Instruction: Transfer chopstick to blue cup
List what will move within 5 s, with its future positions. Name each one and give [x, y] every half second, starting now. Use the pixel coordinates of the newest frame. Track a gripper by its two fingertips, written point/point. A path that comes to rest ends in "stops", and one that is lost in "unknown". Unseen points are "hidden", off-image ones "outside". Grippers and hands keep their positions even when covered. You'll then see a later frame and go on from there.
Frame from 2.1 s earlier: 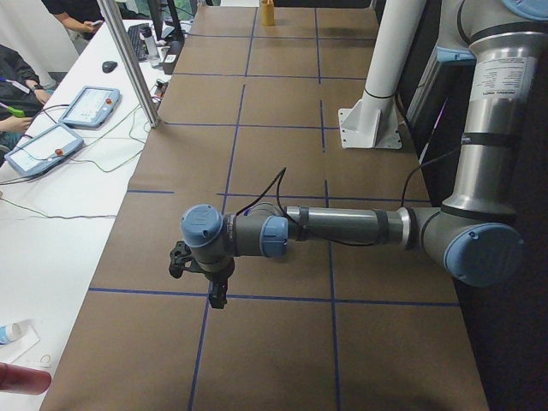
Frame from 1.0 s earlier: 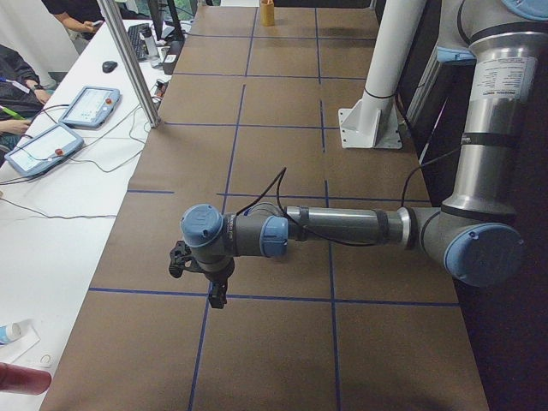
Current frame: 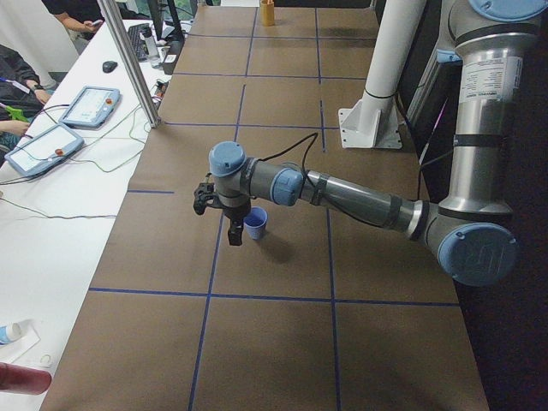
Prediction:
blue cup: [255, 223] [255, 223] [255, 223] [255, 223] [255, 223] [255, 215] [253, 185] [252, 155] [254, 136] [259, 128] [265, 120]
robot's left gripper: [238, 244]/[243, 219] [250, 232]/[254, 208] [252, 238]/[254, 215] [251, 240]/[253, 218] [253, 240]/[255, 219] [255, 237]/[256, 223] [255, 221]/[255, 220] [248, 167]/[248, 166] [263, 119]/[263, 118] [264, 114]/[264, 113] [268, 119]/[268, 118]

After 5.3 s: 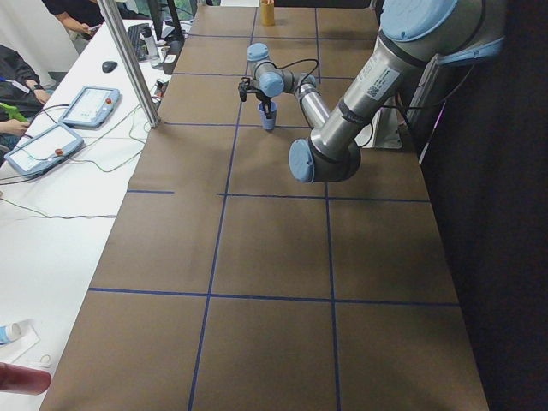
robot's left gripper: [270, 119]/[270, 119] [268, 123]/[268, 115] [267, 122]/[266, 107] [265, 129]/[267, 113] [261, 134]/[264, 118] [263, 134]/[265, 118] [265, 133]/[266, 116] [268, 132]/[269, 116] [269, 131]/[271, 114] stops

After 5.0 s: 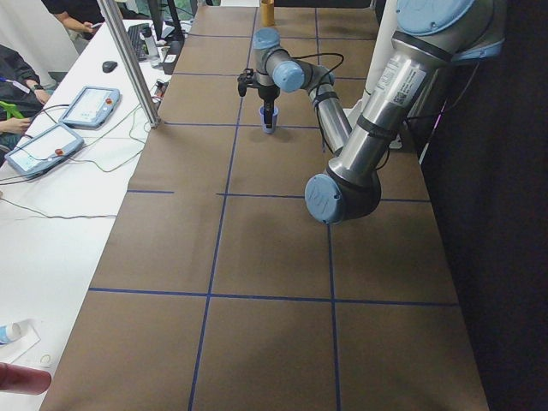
pink chopstick: hidden hidden hidden hidden hidden hidden hidden hidden [248, 27] [258, 50] [267, 73]
robot's left gripper: [270, 128]/[271, 112] [270, 128]/[272, 111] [270, 127]/[272, 110] [271, 127]/[272, 110] [271, 126]/[272, 109] [271, 133]/[273, 116] [251, 161]/[258, 143] [233, 209]/[243, 187] [214, 259]/[227, 233] [210, 275]/[224, 249] [210, 279]/[224, 252]
robot's right gripper: outside outside outside outside outside outside outside outside [264, 20]/[265, 19] [278, 47]/[279, 46] [283, 70]/[284, 70]

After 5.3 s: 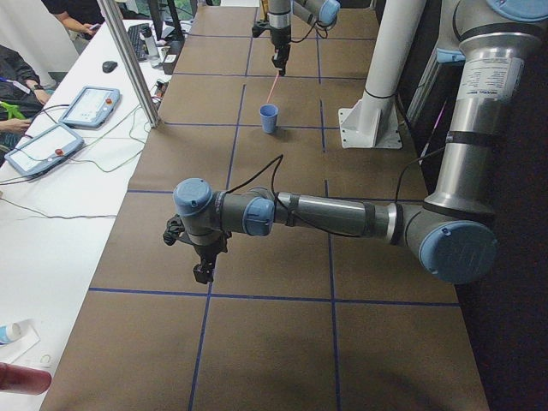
pink chopstick: [273, 86] [275, 94] [277, 102] [278, 109] stops
robot's left gripper: [211, 280]/[224, 253] [210, 280]/[224, 253] [210, 279]/[223, 252] [209, 278]/[222, 251] [219, 291]/[229, 262] [234, 304]/[241, 273] stops
robot's right gripper: [282, 78]/[283, 77] [281, 88]/[282, 87] [280, 91]/[282, 89] [276, 91]/[284, 80] [268, 60]/[274, 50] [259, 35]/[261, 25] [260, 17]/[260, 8] [268, 6]/[268, 1] [272, 5]/[273, 0] [277, 7]/[278, 1] [277, 7]/[278, 1]

